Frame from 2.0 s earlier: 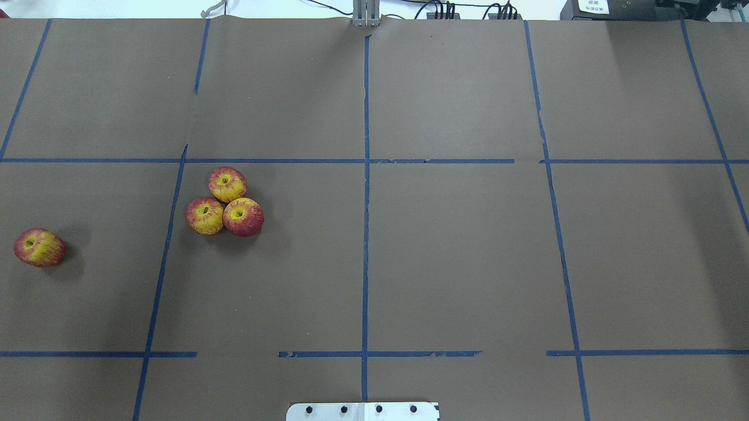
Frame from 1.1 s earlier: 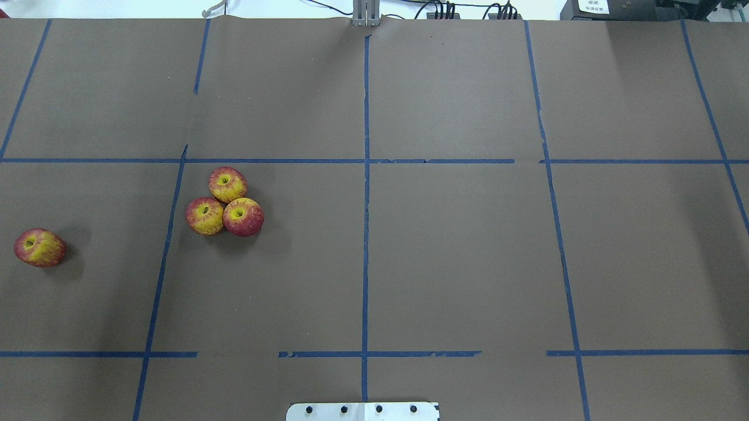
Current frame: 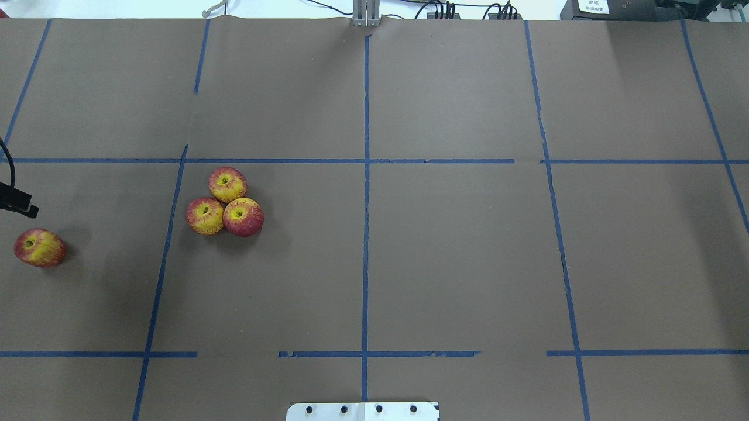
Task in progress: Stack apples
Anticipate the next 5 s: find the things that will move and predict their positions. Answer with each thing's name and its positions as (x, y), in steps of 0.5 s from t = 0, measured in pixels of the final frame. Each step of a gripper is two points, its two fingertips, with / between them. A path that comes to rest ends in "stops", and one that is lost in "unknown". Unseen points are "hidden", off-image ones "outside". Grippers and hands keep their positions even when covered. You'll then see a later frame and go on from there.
red-yellow apple: (40, 248) (40, 248) (40, 248) (38, 248) (51, 238) (135, 197) (167, 192) (188, 195) (204, 196) (210, 196) (211, 200)
robot's left gripper: outside/(34, 213) (10, 235)/(53, 236) (12, 246)/(55, 247) (19, 251)/(56, 253) (37, 242)/(69, 245) (116, 198)/(150, 195) (180, 201)/(216, 197) (185, 203)/(220, 200) (190, 202)/(225, 199) (197, 205)/(232, 202) (200, 209)/(234, 206)

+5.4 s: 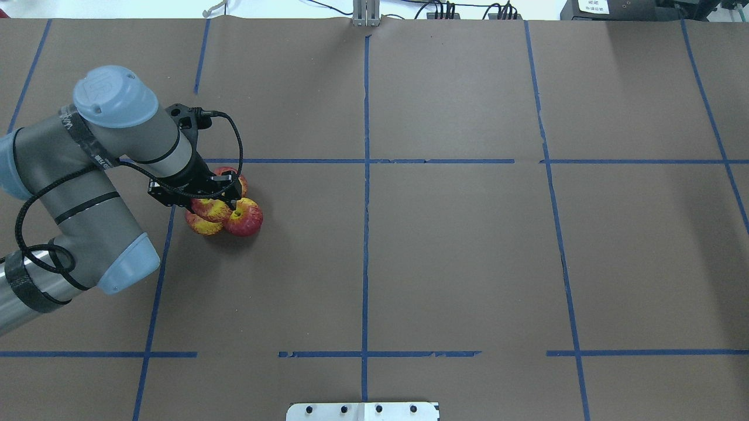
robot's left gripper: (198, 210)/(232, 207) (198, 209)/(233, 207) (191, 207)/(236, 204) (182, 204)/(228, 200) (150, 180)/(200, 174) (76, 156)/(130, 154) outside outside outside stops

